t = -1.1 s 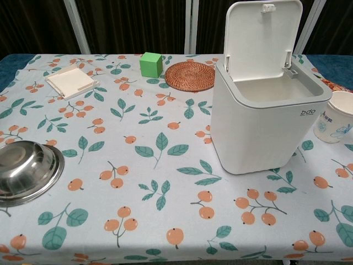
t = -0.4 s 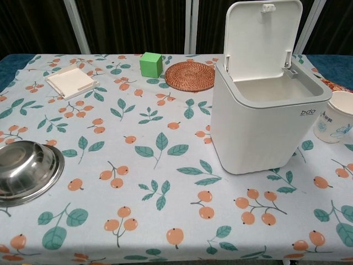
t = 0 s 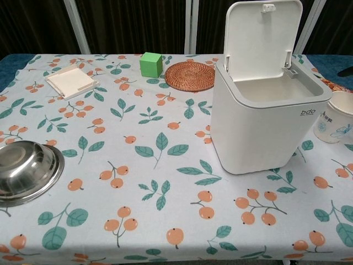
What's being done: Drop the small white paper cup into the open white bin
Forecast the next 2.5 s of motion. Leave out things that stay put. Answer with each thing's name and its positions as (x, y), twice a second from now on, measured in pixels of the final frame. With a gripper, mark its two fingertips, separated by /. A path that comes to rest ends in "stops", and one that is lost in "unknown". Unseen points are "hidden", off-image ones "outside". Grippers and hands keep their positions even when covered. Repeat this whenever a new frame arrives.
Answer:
small white paper cup: (336, 117) (336, 117) (341, 114) (351, 67) (317, 40) hidden
black robot gripper: (337, 75)/(352, 119) (324, 82)/(342, 134) (330, 98)/(346, 126) outside (290, 17)/(318, 59) (309, 2)/(328, 61)

